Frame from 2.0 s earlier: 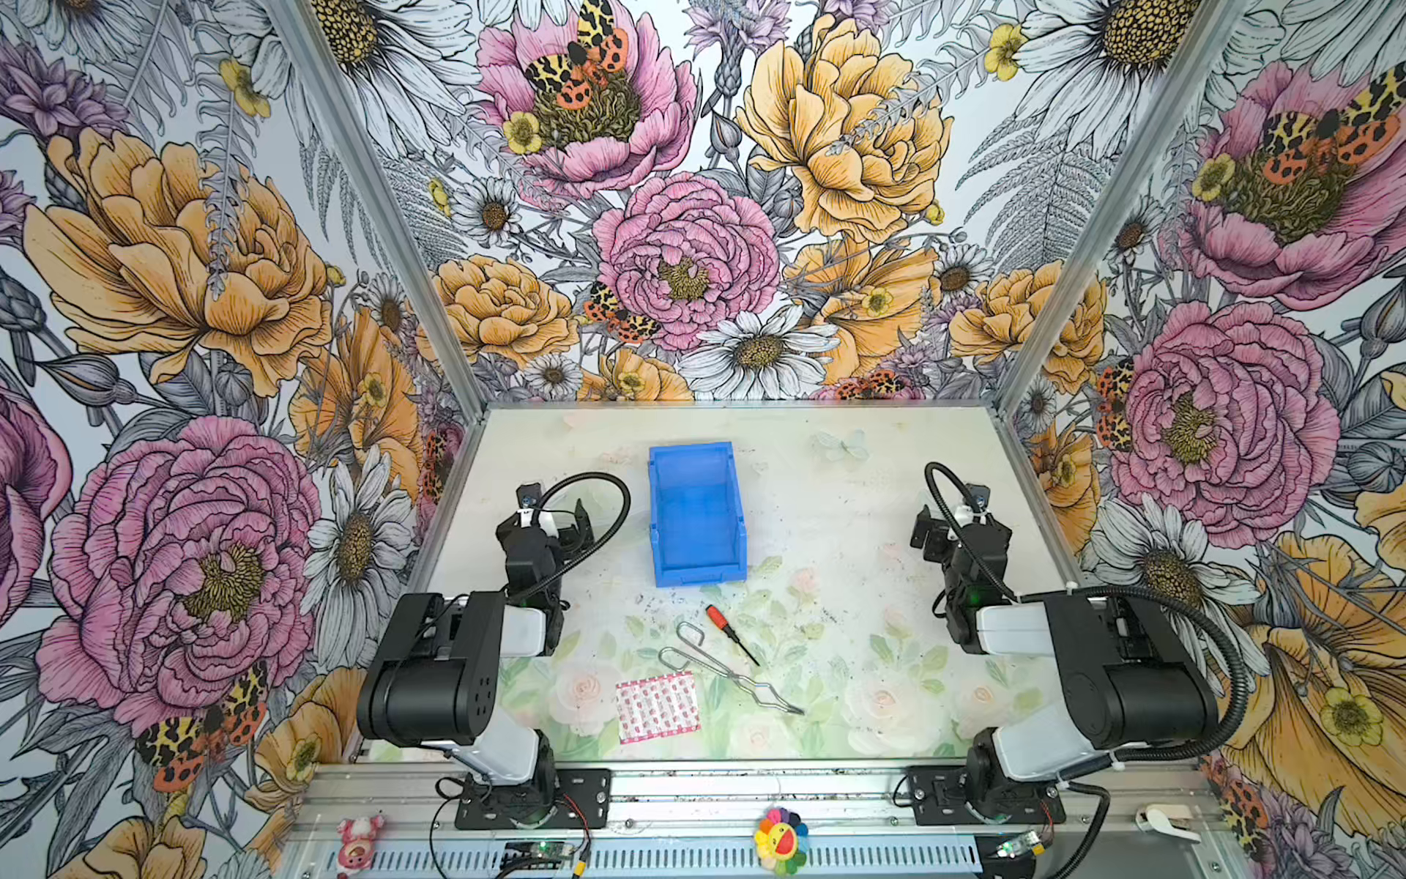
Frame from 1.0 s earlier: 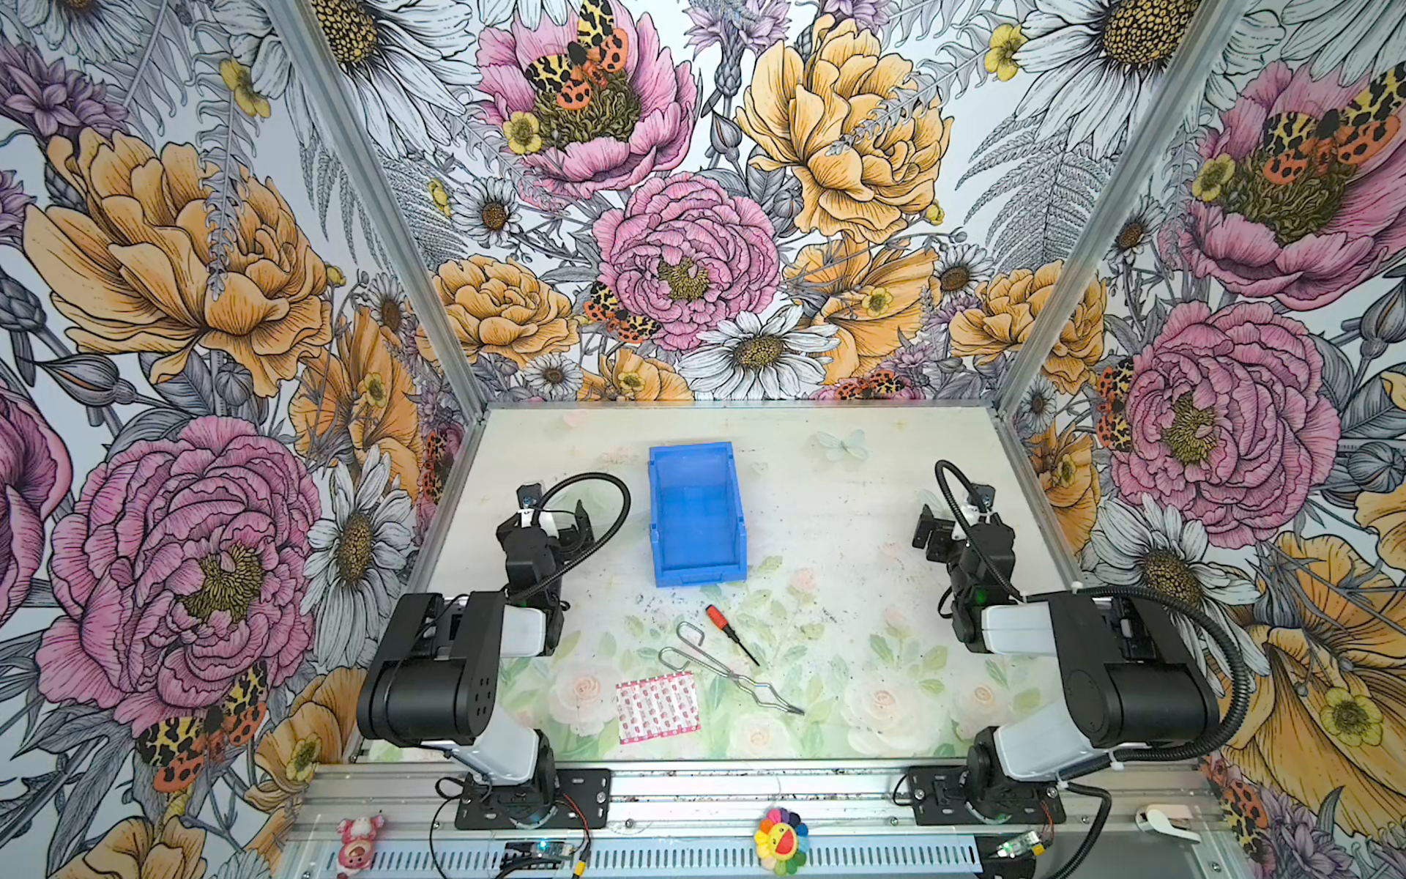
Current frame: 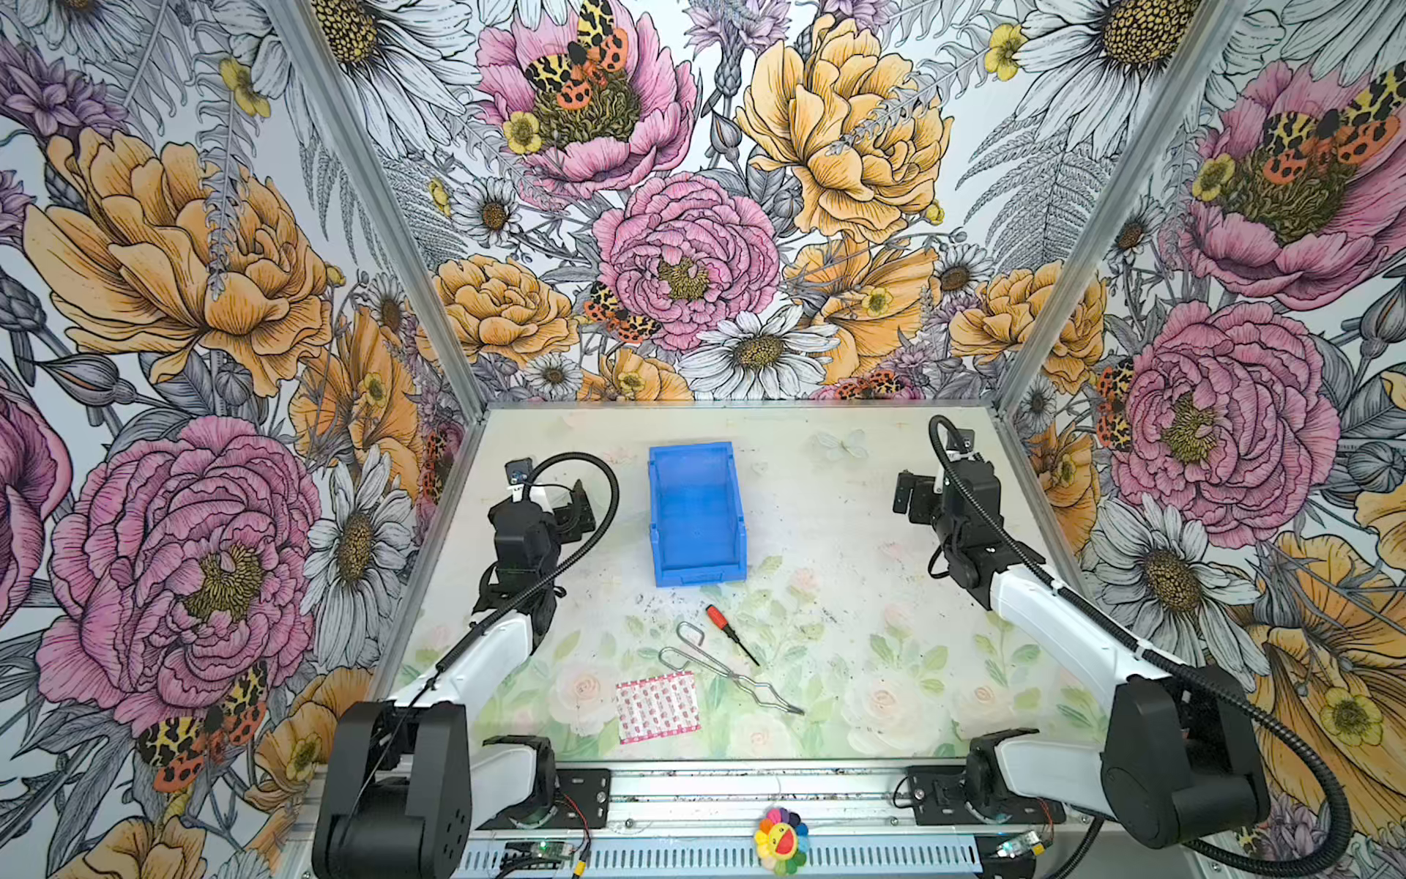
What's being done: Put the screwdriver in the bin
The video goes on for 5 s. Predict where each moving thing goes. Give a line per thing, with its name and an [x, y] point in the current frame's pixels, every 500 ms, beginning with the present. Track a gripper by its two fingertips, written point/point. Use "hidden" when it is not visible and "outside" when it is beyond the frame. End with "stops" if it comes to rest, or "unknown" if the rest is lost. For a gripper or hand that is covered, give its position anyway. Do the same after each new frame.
left gripper: [534, 483]/[580, 479] [562, 512]/[611, 512] [602, 545]/[653, 547] [596, 547]/[644, 551] stops
right gripper: [901, 475]/[945, 472] [815, 560]/[855, 541] [732, 631]/[762, 604] [715, 637]/[742, 613] [718, 635]/[732, 621] [714, 621]/[727, 610] [685, 516]/[699, 508] [679, 504]/[692, 497] [675, 505]/[688, 499] [677, 507]/[690, 499] [652, 510]/[682, 491]

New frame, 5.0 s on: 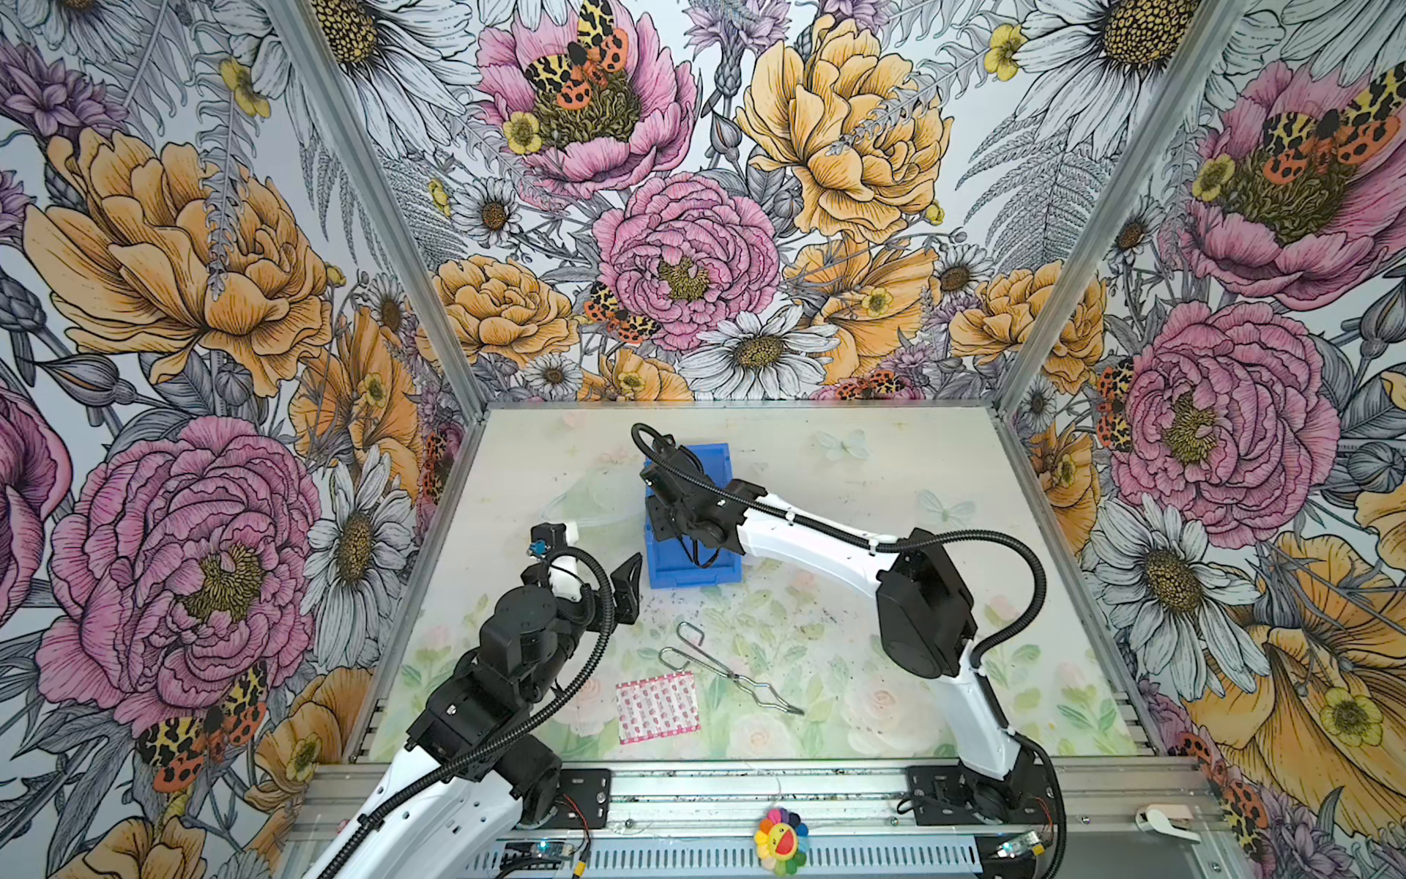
left gripper: [591, 543]/[639, 554] [582, 549]/[630, 558] [577, 549]/[626, 555] [569, 542]/[620, 546] [564, 527]/[612, 526] [540, 529]/[586, 527] [541, 531]/[585, 529] [534, 510]/[577, 508] stops
right gripper: [650, 510]/[681, 490] [677, 528]/[708, 504] [719, 540]/[753, 514] [770, 533]/[808, 512] [863, 530]/[908, 524] [929, 560]/[974, 564] [912, 548]/[954, 550] [918, 515]/[959, 519] stops

